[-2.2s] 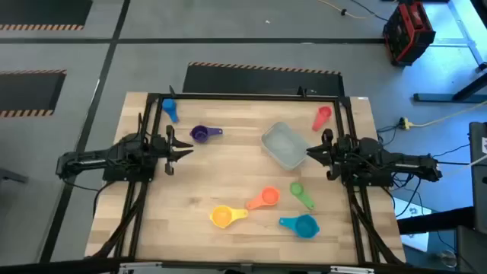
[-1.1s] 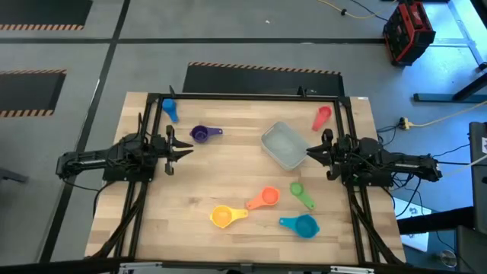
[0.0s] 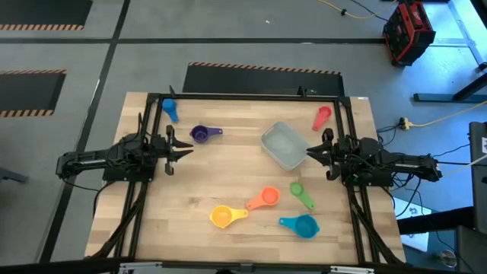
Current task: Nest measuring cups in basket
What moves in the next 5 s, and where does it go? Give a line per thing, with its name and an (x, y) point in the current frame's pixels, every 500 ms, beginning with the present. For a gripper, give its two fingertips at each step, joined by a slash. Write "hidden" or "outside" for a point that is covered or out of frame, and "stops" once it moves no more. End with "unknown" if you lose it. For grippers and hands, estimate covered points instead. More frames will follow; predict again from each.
robot's right gripper: (307, 153)/(307, 150) (307, 153)/(307, 150) (307, 153)/(307, 150) (307, 154)/(306, 151) (307, 158)/(305, 148) (311, 158)/(309, 147) (313, 163)/(310, 154) (306, 196)/(303, 187) (307, 215)/(304, 205) (304, 218)/(302, 207) (303, 219)/(301, 209)

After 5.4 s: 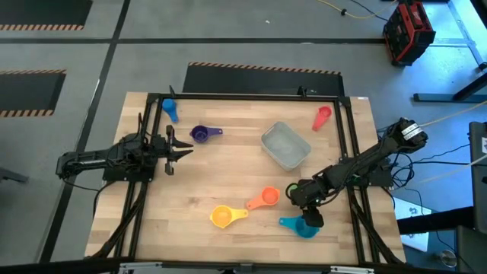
teal measuring cup: (302, 225) (302, 225) (301, 223) (298, 223) (290, 208) (288, 187) (288, 164) (288, 147) stops
robot's right gripper: (303, 218)/(301, 210) (303, 218)/(302, 210) (303, 216)/(302, 214) (302, 215)/(302, 214) (294, 201)/(294, 200) (288, 162)/(288, 161) (293, 145)/(293, 144) (293, 141)/(293, 141) (294, 145)/(294, 144) stops

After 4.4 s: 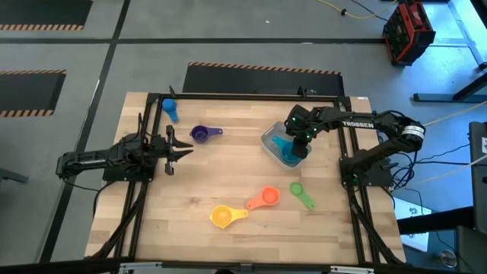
robot's left gripper: (194, 147)/(194, 150) (194, 147)/(194, 150) (194, 147)/(194, 150) (193, 145)/(193, 149) (187, 139)/(187, 143) (195, 139)/(195, 143) (217, 139)/(217, 143) (236, 152)/(235, 159) (233, 188)/(231, 195) (229, 201)/(228, 208) (227, 203)/(226, 210)
robot's right gripper: (294, 145)/(294, 144) (294, 145)/(294, 144) (293, 146)/(295, 143) (294, 146)/(295, 142) (296, 135)/(297, 131) (295, 131)/(296, 127) stops

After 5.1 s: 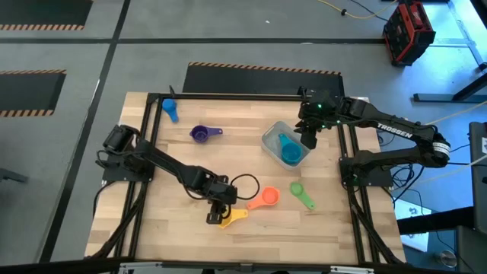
yellow measuring cup: (226, 216) (226, 216) (231, 207) (240, 171) (244, 129) (246, 119) (249, 109) (250, 111) stops
robot's left gripper: (228, 204)/(227, 210) (226, 205)/(226, 209) (227, 206)/(227, 206) (236, 160)/(236, 160) (238, 117)/(238, 118) (240, 104)/(240, 104) (241, 107)/(242, 107) (243, 111)/(243, 111) stops
robot's right gripper: (295, 131)/(296, 127) (295, 131)/(296, 127) (295, 131)/(296, 127) (293, 130)/(295, 126) (282, 116)/(284, 113) (263, 114)/(265, 110) (255, 113)/(256, 109) (254, 110)/(255, 105) (259, 107)/(260, 103) (263, 103)/(265, 99) (256, 108)/(258, 105)

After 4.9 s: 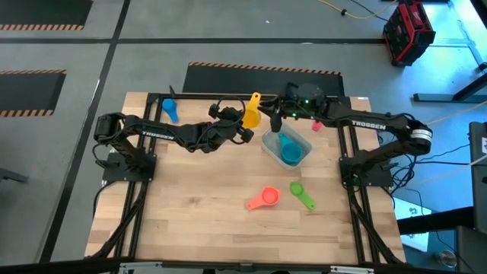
yellow measuring cup: (252, 113) (252, 113) (252, 113) (255, 111) (277, 119) (291, 136) (293, 144) (292, 148) stops
robot's left gripper: (244, 110)/(244, 110) (244, 111)/(244, 111) (244, 111)/(244, 112) (244, 111)/(247, 113) (250, 118)/(254, 122) stops
robot's right gripper: (257, 108)/(259, 105) (255, 106)/(257, 102) (253, 105)/(254, 104) (254, 106)/(254, 106) (277, 112)/(277, 112) (289, 129)/(289, 128) (288, 136)/(288, 135) (285, 140)/(285, 140) stops

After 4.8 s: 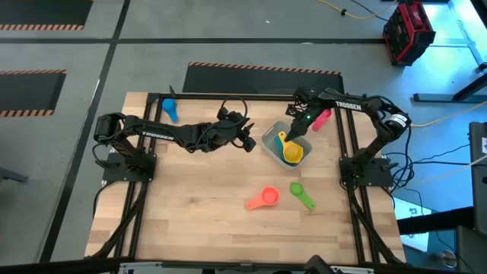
robot's right gripper: (285, 141)/(285, 141) (286, 139)/(287, 139) (288, 137)/(289, 137) (288, 138)/(289, 138) (289, 137)/(289, 137) (288, 137)/(289, 136) (288, 136)/(289, 135) (290, 135)/(290, 133) (288, 152)/(287, 149) (288, 173)/(285, 169) (282, 175)/(279, 169)

